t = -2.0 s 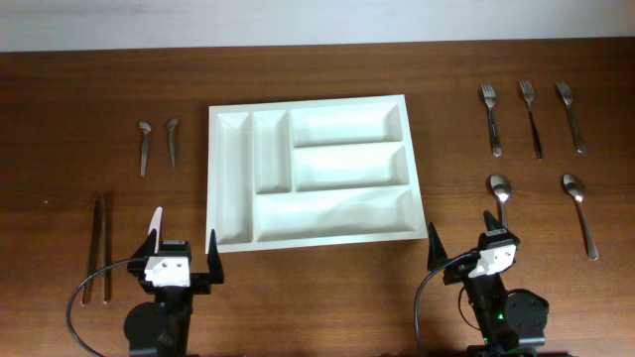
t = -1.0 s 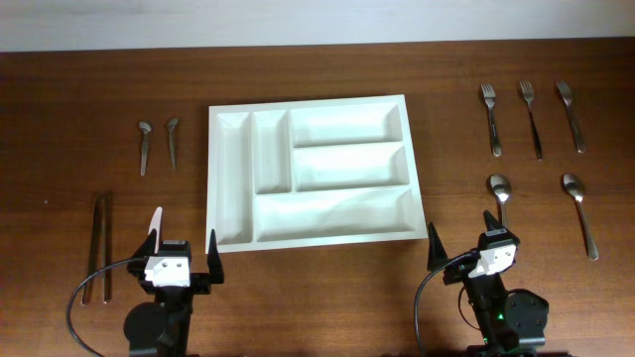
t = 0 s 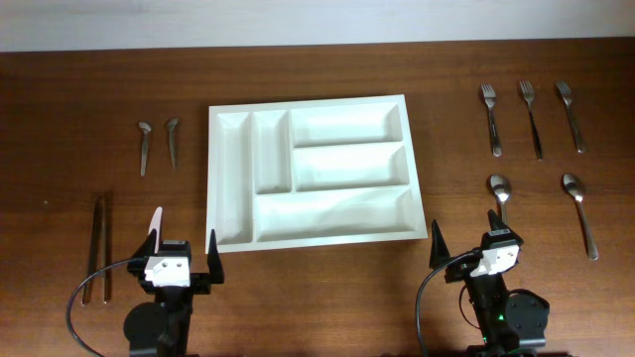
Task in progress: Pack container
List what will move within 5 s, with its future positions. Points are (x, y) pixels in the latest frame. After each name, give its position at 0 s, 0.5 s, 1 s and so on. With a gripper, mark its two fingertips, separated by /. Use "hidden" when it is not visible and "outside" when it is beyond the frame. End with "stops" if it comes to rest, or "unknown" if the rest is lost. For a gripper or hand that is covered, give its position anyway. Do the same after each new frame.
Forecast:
robot's right gripper: (435, 221)/(487, 212) (431, 224)/(481, 212) (448, 176)/(505, 163) (444, 134)/(494, 129) (488, 139)/(539, 146) (490, 133)/(539, 134) (476, 134)/(520, 137) (476, 130)/(518, 135) (478, 116)/(520, 115) (471, 116)/(513, 113) (468, 124)/(509, 124)

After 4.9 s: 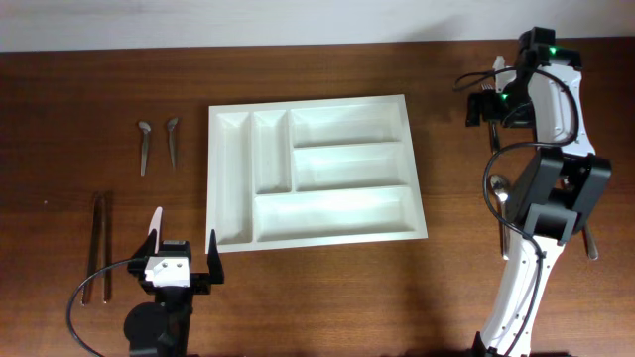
robot's right gripper: (468, 123)/(508, 124) (472, 125)/(513, 123) (468, 136)/(507, 135) (469, 128)/(508, 127) (470, 127)/(509, 125) (470, 129)/(509, 127) (470, 129)/(510, 127) (474, 124)/(506, 122) (477, 118)/(504, 117) (484, 118)/(497, 117) (490, 118)/(491, 118)

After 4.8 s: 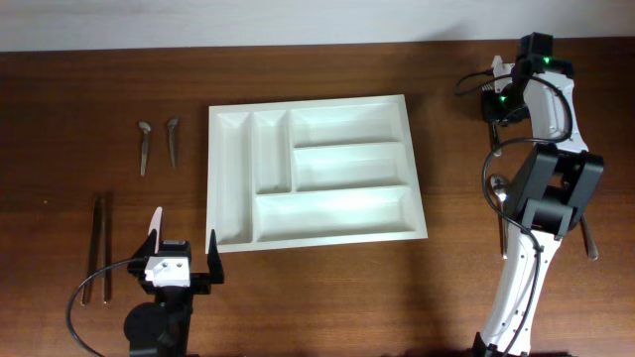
silver fork: (492, 119) (492, 119) (491, 119) (468, 106) (431, 85) (398, 79) (376, 99) (355, 114) (345, 121) (347, 130) (349, 139)
robot's right gripper: (488, 118)/(494, 118) (490, 118)/(491, 118) (490, 118)/(491, 119) (493, 92)/(493, 92) (438, 65)/(439, 65) (387, 75)/(387, 75) (381, 96)/(381, 96) (353, 121)/(353, 122) (346, 119)/(346, 119) (349, 127)/(349, 129) (337, 89)/(346, 125)

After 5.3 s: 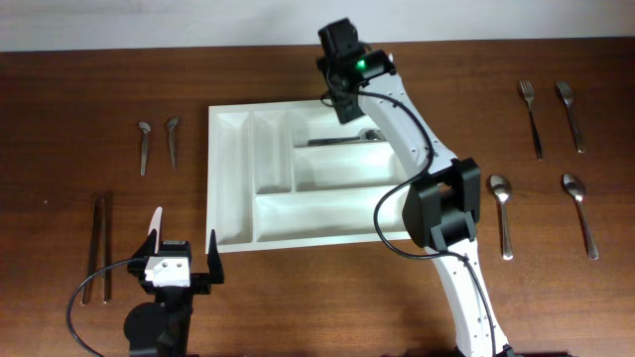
robot's right gripper: (331, 65)/(347, 105) (396, 15)/(444, 29) (486, 62)/(539, 60) (546, 83)/(596, 85) (529, 87)/(575, 85) (527, 96)/(573, 96) (532, 115)/(578, 118) (528, 122)/(573, 123) (526, 122)/(569, 122) (515, 125)/(558, 124) (511, 132)/(552, 131)

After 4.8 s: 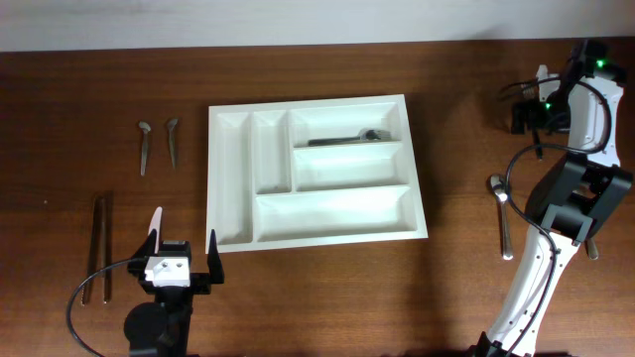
slim-handled silver fork: (534, 119) (534, 119) (533, 119) (534, 120) (539, 121) (537, 119) (532, 101) (514, 80) (457, 83) (418, 98) (378, 112)
robot's right gripper: (512, 130)/(554, 129) (511, 132)/(549, 131) (521, 132)/(538, 131) (538, 135)/(542, 135) (539, 135)/(541, 135) (537, 134)/(537, 134) (523, 119)/(523, 119) (509, 74)/(509, 74) (440, 89)/(440, 89) (384, 91)/(384, 91) (351, 112)/(351, 112)

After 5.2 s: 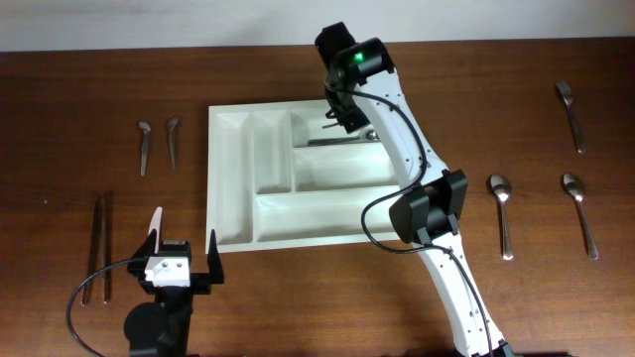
slim-handled silver fork: (362, 118) (356, 120) (348, 120) (345, 128) (342, 133) stops
robot's right gripper: (347, 119)/(347, 119) (341, 120)/(341, 120) (332, 119)/(332, 119) (324, 119)/(326, 124) (336, 105)/(342, 120) (422, 53)/(463, 71) (522, 82)/(572, 82) (558, 105)/(604, 105) (563, 110)/(608, 115) (572, 116)/(618, 115) (562, 125)/(606, 121)

